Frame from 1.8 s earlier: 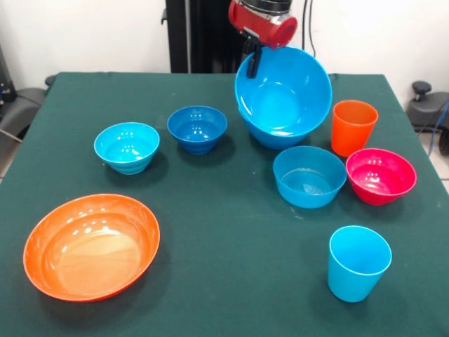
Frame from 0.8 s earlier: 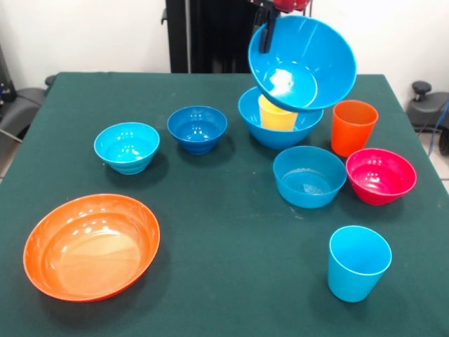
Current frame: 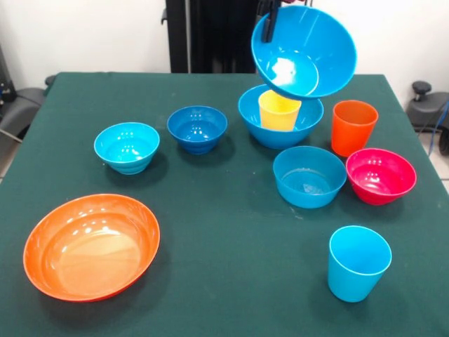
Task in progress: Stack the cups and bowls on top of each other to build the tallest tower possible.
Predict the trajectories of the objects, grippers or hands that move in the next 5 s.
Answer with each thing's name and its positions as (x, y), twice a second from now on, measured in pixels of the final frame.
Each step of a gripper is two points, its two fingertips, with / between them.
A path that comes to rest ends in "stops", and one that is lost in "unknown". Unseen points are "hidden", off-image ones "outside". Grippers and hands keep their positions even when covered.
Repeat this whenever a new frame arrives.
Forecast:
large blue bowl: (304, 53) (305, 46) (305, 42) (302, 45) (299, 56) (296, 68) (297, 68) (299, 67) (295, 77) (289, 83) (290, 84)
gripper: (263, 39)/(263, 39) (265, 29)/(265, 29) (266, 29)/(266, 29) (264, 31)/(264, 31) (260, 46)/(260, 46) (258, 56)/(258, 56) (259, 56)/(259, 56) (261, 56)/(261, 56) (259, 65)/(259, 65) (257, 69)/(257, 69) (256, 71)/(256, 71)

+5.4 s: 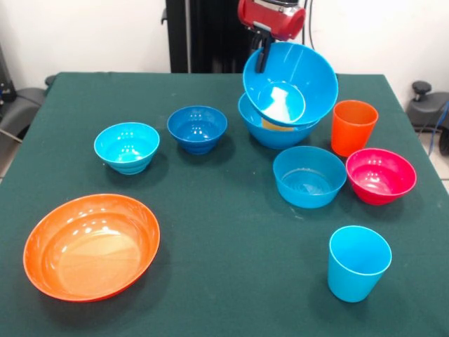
large blue bowl: (290, 84) (298, 78) (306, 69) (306, 63) (307, 63) (305, 66) (293, 61) (289, 60) (294, 60) (299, 60) (300, 59)
gripper: (256, 71)/(256, 71) (261, 70)/(261, 70) (270, 56)/(270, 56) (272, 50)/(272, 50) (273, 51)/(273, 51) (271, 54)/(271, 54) (259, 50)/(259, 50) (254, 49)/(254, 49) (259, 50)/(259, 50) (264, 50)/(264, 50) (266, 51)/(266, 51)

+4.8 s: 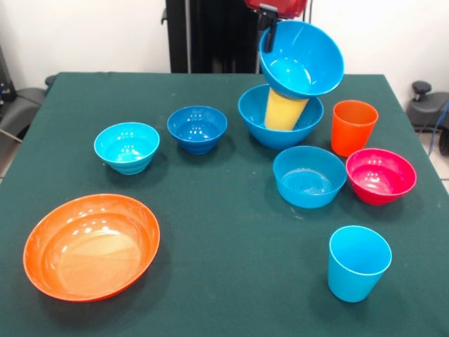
large blue bowl: (301, 60) (300, 59) (294, 57) (290, 56) (292, 57) (293, 60) (293, 63) (293, 66) (294, 68) stops
gripper: (265, 51)/(265, 51) (267, 50)/(267, 50) (256, 47)/(256, 47) (252, 45)/(252, 45) (256, 47)/(256, 47) (256, 50)/(256, 50) (256, 52)/(256, 52) (255, 55)/(255, 55) (255, 57)/(255, 57) stops

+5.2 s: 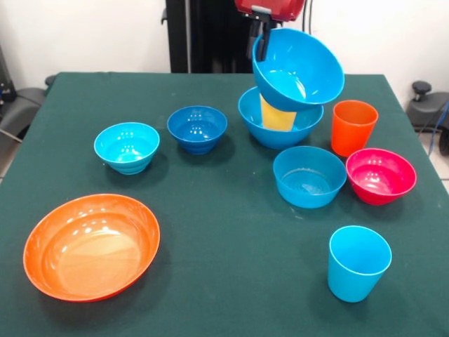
large blue bowl: (297, 71) (298, 67) (297, 62) (300, 58) (304, 57) (300, 59) (295, 63) (290, 64) stops
gripper: (257, 59)/(257, 59) (260, 56)/(260, 56) (256, 50)/(256, 50) (260, 46)/(260, 46) (264, 45)/(264, 45) (262, 46)/(262, 46) (257, 52)/(257, 52) (253, 53)/(253, 53) (249, 51)/(249, 51) stops

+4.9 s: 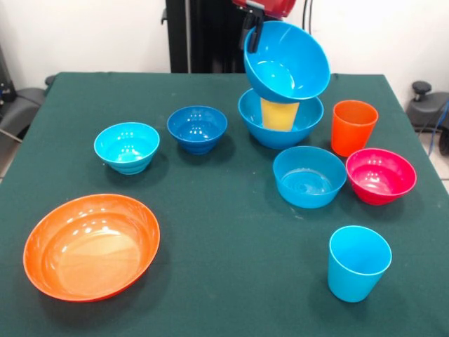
large blue bowl: (287, 62) (290, 61) (291, 62) (291, 62) (291, 62) (291, 62) (292, 62) (291, 64) (284, 69) (281, 70) (280, 71)
gripper: (249, 51)/(249, 51) (253, 50)/(253, 50) (254, 50)/(254, 50) (253, 50)/(253, 50) (253, 51)/(253, 51) (253, 51)/(253, 51) (254, 51)/(254, 51) (254, 51)/(254, 51) (255, 51)/(252, 50) (264, 54)/(243, 46) (264, 53)/(243, 46)

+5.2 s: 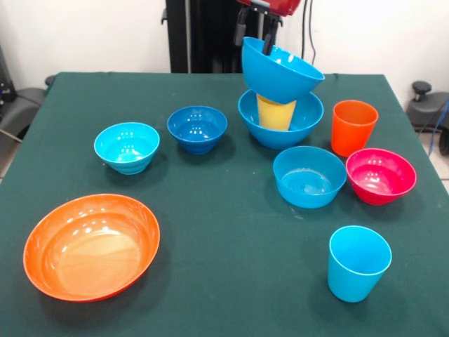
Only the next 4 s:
large blue bowl: (281, 72) (281, 71) (260, 83) (229, 125) (234, 154) stops
small dark blue bowl: (197, 129) (197, 129) (198, 128) (202, 130) (207, 135) (208, 132) stops
gripper: (264, 53)/(243, 46) (264, 53)/(243, 46) (277, 35)/(255, 27) (282, 20)/(260, 13) (283, 19)/(260, 12) (283, 19)/(260, 12) (278, 28)/(255, 20) (251, 52)/(229, 41) (246, 80)/(223, 67)

